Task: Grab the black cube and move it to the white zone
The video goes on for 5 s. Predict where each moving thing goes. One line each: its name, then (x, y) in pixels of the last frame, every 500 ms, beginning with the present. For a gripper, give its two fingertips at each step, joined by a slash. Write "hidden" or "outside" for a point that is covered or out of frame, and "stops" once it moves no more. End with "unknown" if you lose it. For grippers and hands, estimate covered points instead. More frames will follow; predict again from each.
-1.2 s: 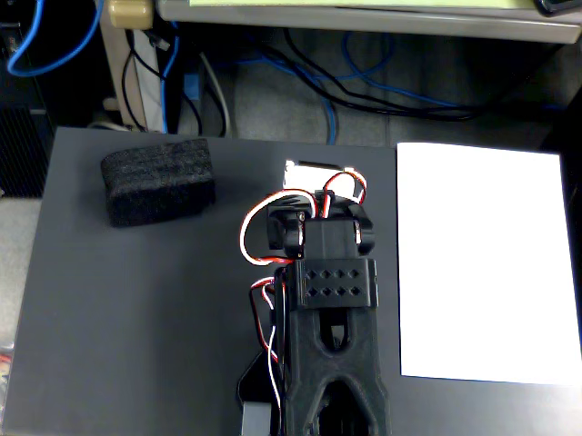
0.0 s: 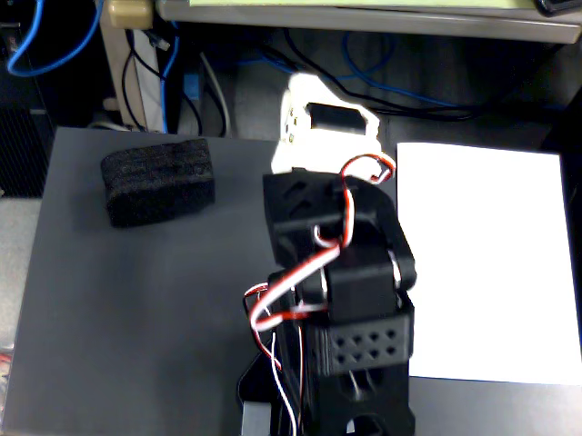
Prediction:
black foam cube: (158, 183) (158, 183) (158, 183) (158, 183) (158, 183) (158, 183) (143, 165) (153, 129) (414, 80) (548, 213) (515, 215)
white robot gripper: (296, 93)/(302, 76) (233, 77)/(233, 54) (158, 129)/(141, 91) (178, 157)/(152, 103) (182, 174)/(154, 118) (187, 196)/(157, 137) (178, 196)/(150, 137) (187, 159)/(166, 107) (415, 109)/(424, 62) (522, 232)/(564, 202) (495, 234)/(535, 202)

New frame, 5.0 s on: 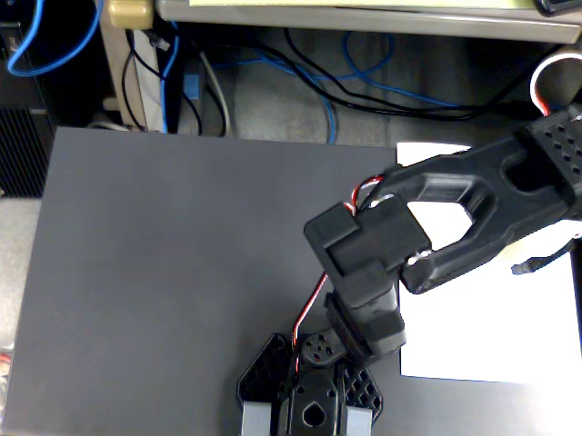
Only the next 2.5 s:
black foam cube: (515, 215) (494, 234) (496, 244) stops
white robot gripper: (495, 234)/(535, 202) (481, 231)/(524, 196) (496, 190)/(542, 150) (370, 116)/(375, 74) (323, 113)/(324, 86) (334, 102)/(340, 82)

